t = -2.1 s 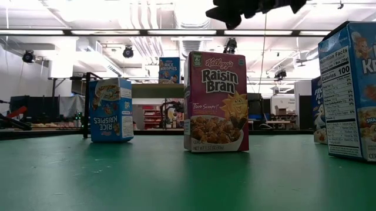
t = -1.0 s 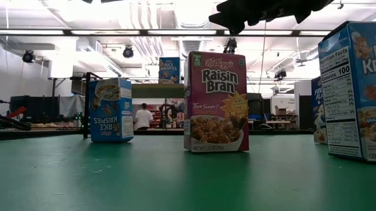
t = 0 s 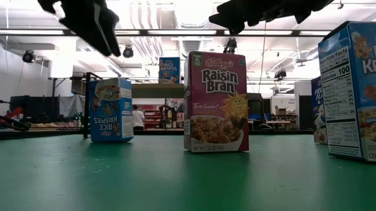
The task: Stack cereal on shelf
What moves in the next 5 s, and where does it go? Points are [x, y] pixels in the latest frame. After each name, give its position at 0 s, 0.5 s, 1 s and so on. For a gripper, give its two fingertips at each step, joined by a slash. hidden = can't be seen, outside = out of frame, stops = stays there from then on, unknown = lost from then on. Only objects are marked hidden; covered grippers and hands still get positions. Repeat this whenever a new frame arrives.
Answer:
blue Rice Krispies box: [111, 110] [111, 110] [111, 110] [111, 110] [112, 109] [113, 109] [136, 73] [167, 11] [166, 0] [157, 0] [157, 1]
robot's left gripper: [118, 56]/[109, 56] [119, 73]/[110, 73] [120, 79]/[110, 77] [119, 87]/[110, 87] [120, 87]/[114, 87] [122, 86]/[116, 85] [136, 63]/[131, 61] outside outside outside [136, 2]/outside
robot's right gripper: [217, 9]/[209, 18] [217, 10]/[209, 18] [217, 11]/[210, 20] [217, 11]/[210, 20] [217, 11]/[210, 20] [217, 11]/[210, 20] [218, 12]/[210, 20] [217, 10]/[209, 19] [214, 2]/[208, 11] outside outside/[197, 1]

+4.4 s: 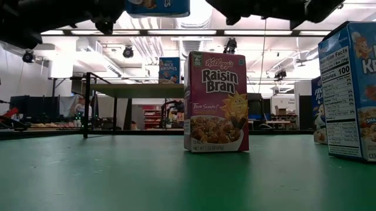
blue Rice Krispies box: [157, 0] [157, 1] [157, 1] [163, 5] [177, 12] [192, 20] [194, 22] [194, 22] [194, 22] [192, 17] [174, 32]
robot's left gripper: outside [136, 3]/outside outside outside outside [136, 6]/outside [136, 6]/outside [136, 6]/outside [136, 6]/outside [134, 3]/outside [132, 0]/outside
robot's right gripper: outside outside outside/[188, 6] outside/[179, 7] outside/[179, 5] outside/[179, 6] [179, 1]/[179, 7] [179, 1]/[179, 7] [179, 2]/[179, 7] outside/[180, 0] [163, 13]/[166, 17]

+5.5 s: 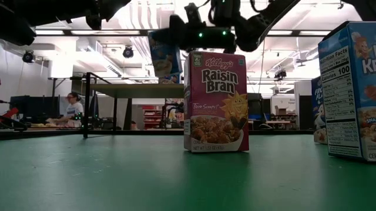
blue Rice Krispies box: [165, 53] [168, 61] [169, 64] stops
robot's right gripper: [155, 36]/[159, 38] [159, 50]/[163, 51] [158, 53]/[163, 56] [157, 54]/[164, 58] [157, 51]/[165, 56] [160, 45]/[166, 50] [165, 24]/[171, 32] outside/[179, 8] [178, 16]/[180, 21] [183, 30]/[184, 31] [195, 57]/[195, 58]

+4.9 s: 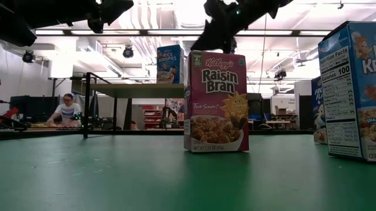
robot's right gripper: [192, 51]/[192, 52] [193, 53]/[194, 53] [188, 56]/[188, 56] [186, 61]/[186, 62] [185, 59]/[185, 59] [184, 57]/[185, 57] [182, 51]/[183, 51] [175, 45]/[176, 46] [162, 42]/[162, 43] [168, 51]/[169, 51] [171, 56]/[172, 56]

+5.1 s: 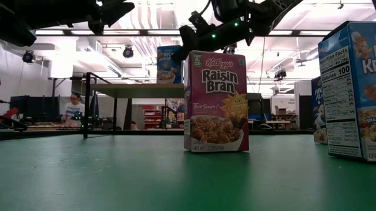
robot's left gripper: [132, 4]/outside [132, 5]/outside [133, 5]/outside [134, 10]/outside [161, 41]/[162, 39] [168, 67]/[169, 67] [165, 72]/[165, 72] [163, 73]/[163, 73] [164, 64]/[164, 64] [158, 41]/[158, 41] [148, 13]/[148, 13]
robot's right gripper: [172, 57]/[173, 58] [173, 61]/[173, 61] [177, 65]/[177, 65] [181, 66]/[182, 66] [191, 68]/[192, 68] [191, 68]/[192, 68] [187, 60]/[187, 60] [182, 63]/[183, 63] [181, 61]/[181, 61] [184, 53]/[184, 53] [190, 34]/[191, 34]

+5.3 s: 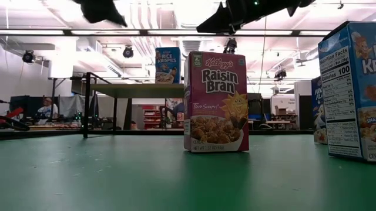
dark blue Frosted Flakes box: hidden hidden hidden hidden hidden hidden hidden [104, 27] [125, 40] [123, 67] [126, 69]
robot's left gripper: [126, 26]/[126, 26] [40, 42]/[37, 39] outside outside outside outside [25, 28]/[11, 17] outside [118, 27]/[116, 27] [123, 55]/[121, 56] [128, 60]/[126, 61]
robot's right gripper: [197, 30]/[197, 30] [199, 24]/[199, 24] [198, 23]/[199, 23] [200, 28]/[200, 28] [202, 36]/[202, 36] [203, 39]/[203, 39] [207, 44]/[207, 44] [207, 44]/[207, 44] [207, 42]/[207, 42] [209, 46]/[209, 47] [212, 51]/[212, 51]

